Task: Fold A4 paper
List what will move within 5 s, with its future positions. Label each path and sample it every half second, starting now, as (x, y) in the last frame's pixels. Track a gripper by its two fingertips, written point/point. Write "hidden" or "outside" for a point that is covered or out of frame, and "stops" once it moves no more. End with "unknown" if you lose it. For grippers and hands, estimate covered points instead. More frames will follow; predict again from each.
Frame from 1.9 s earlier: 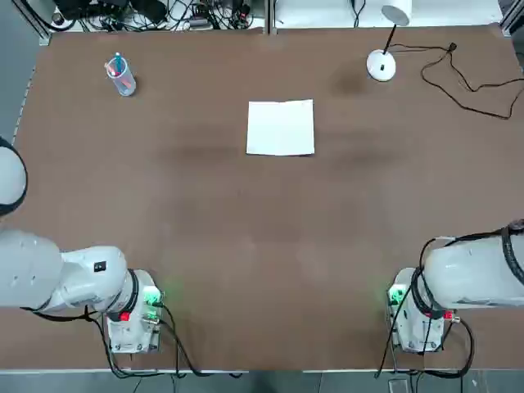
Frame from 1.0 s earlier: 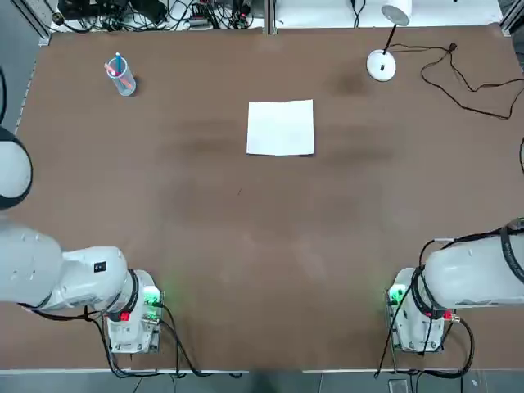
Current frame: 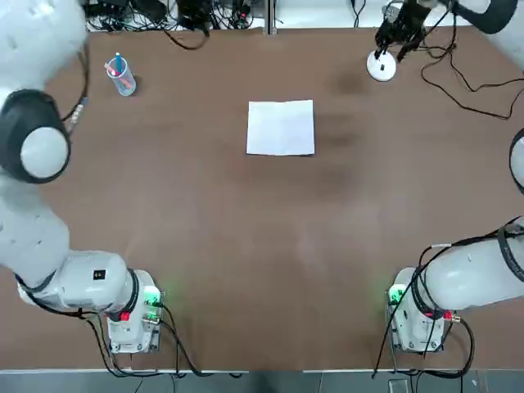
left gripper: (191, 29)/(207, 35) (218, 56)/(228, 60) (241, 86)/(246, 83) (250, 104)/(255, 102) (252, 109)/(255, 107) stops
right gripper: (377, 58)/(399, 61) (358, 92)/(371, 93) (342, 114)/(347, 116) (326, 130)/(328, 133) (321, 138)/(323, 141) (315, 140)/(317, 144) (313, 137)/(315, 141) (312, 135)/(313, 138) (309, 127)/(311, 130) (302, 127)/(304, 130) (295, 126)/(296, 129)

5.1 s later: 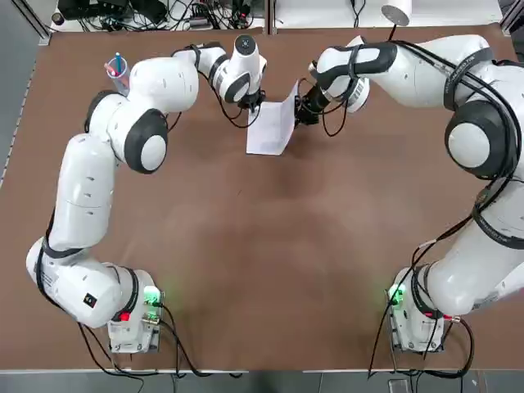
left gripper: (252, 113)/(255, 111) (252, 113)/(255, 111) (253, 111)/(257, 110) (254, 111)/(257, 109) (252, 110)/(256, 108) (247, 107)/(252, 105) (238, 97)/(242, 95) (232, 90)/(236, 88) (229, 86)/(233, 85) (222, 78)/(230, 74) (209, 64)/(230, 55)
right gripper: (293, 125)/(295, 129) (281, 123)/(283, 126) (278, 130)/(280, 134) (276, 133)/(278, 136) (276, 132)/(278, 135) (274, 133)/(276, 136) (275, 133)/(277, 136) (276, 136)/(278, 139) (275, 142)/(276, 145) stops

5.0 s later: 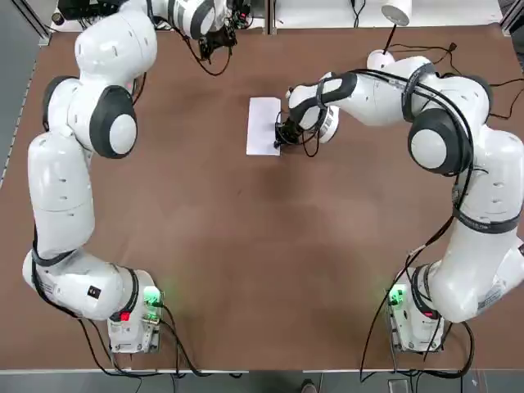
left gripper: (209, 64)/(230, 55) (201, 53)/(223, 42) (195, 47)/(215, 33) (173, 33)/(193, 24) (141, 26)/(161, 19) outside outside outside outside outside outside
right gripper: (273, 145)/(275, 148) (273, 138)/(275, 141) (273, 128)/(276, 131) (273, 122)/(275, 125) (272, 114)/(274, 118) (273, 108)/(276, 111) (273, 100)/(276, 103) (266, 87)/(271, 91) (299, 92)/(314, 91) (365, 75)/(388, 71) (417, 49)/(445, 44)

